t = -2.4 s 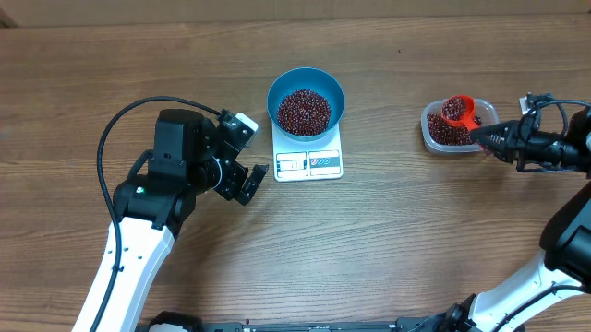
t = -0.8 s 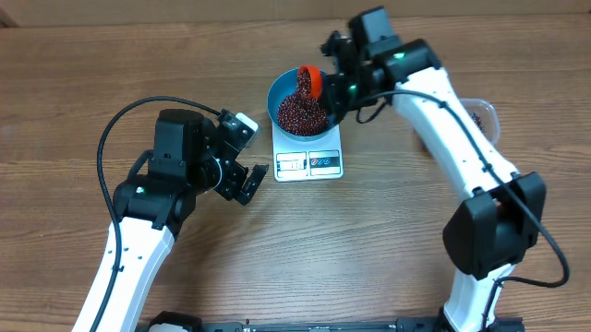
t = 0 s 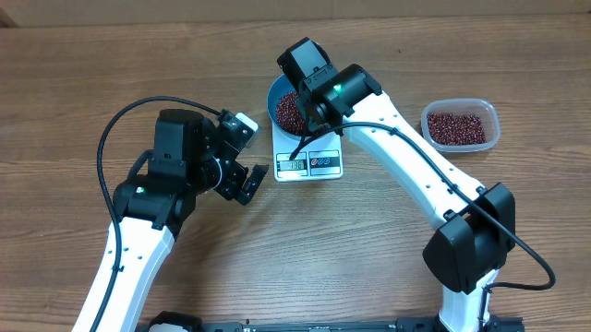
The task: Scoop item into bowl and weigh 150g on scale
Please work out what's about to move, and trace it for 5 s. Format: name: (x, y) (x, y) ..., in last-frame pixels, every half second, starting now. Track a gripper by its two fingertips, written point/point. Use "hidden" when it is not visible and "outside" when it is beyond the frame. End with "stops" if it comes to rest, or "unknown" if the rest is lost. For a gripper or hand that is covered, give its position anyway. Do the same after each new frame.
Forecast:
orange measuring scoop: hidden (333, 65) (443, 77) (449, 103) (454, 129) (444, 124) (446, 128) (463, 125) (451, 115) (379, 83) (328, 89)
robot's right gripper: (329, 101)/(329, 101) (345, 91)/(345, 91) (451, 99)/(451, 99) (469, 133)/(469, 133) (454, 147)/(454, 147) (442, 140)/(442, 140) (445, 145)/(445, 145) (465, 142)/(465, 142) (453, 136)/(453, 136) (388, 105)/(388, 105) (339, 111)/(339, 111)

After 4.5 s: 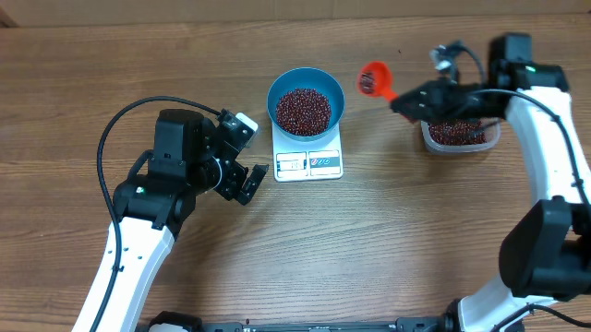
orange measuring scoop: (379, 83) (328, 89) (316, 94) (315, 91) (319, 87) (318, 87) (317, 86) (316, 85) (320, 82) (326, 78) (332, 70)
robot's right gripper: (388, 105)/(388, 105) (339, 111)/(339, 111) (325, 116)/(325, 116) (327, 114)/(327, 114) (331, 111)/(331, 111) (331, 111)/(331, 111) (333, 108)/(333, 108) (332, 108)/(332, 108) (337, 103)/(337, 103) (341, 100)/(341, 100) (350, 92)/(350, 92)

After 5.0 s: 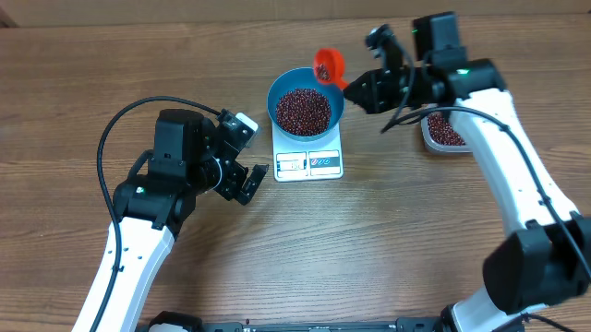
orange measuring scoop: (332, 70) (447, 63) hidden hidden hidden hidden (377, 61) (324, 75) (315, 84) (314, 89) (313, 91)
robot's right gripper: (350, 92)/(350, 92) (458, 93)/(458, 93) (477, 126)/(477, 126) (478, 126)/(478, 126) (477, 125)/(477, 125) (461, 103)/(461, 103) (364, 84)/(364, 84) (329, 105)/(329, 105) (324, 106)/(324, 106) (325, 108)/(325, 108) (323, 114)/(323, 114)

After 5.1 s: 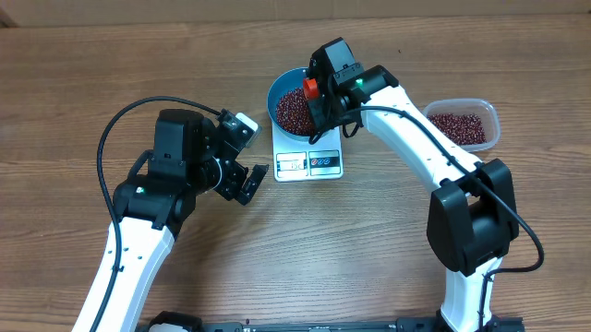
robot's right gripper: (324, 116)/(324, 116) (313, 123)/(313, 123) (319, 121)/(319, 121) (323, 117)/(323, 117) (323, 115)/(323, 115) stops

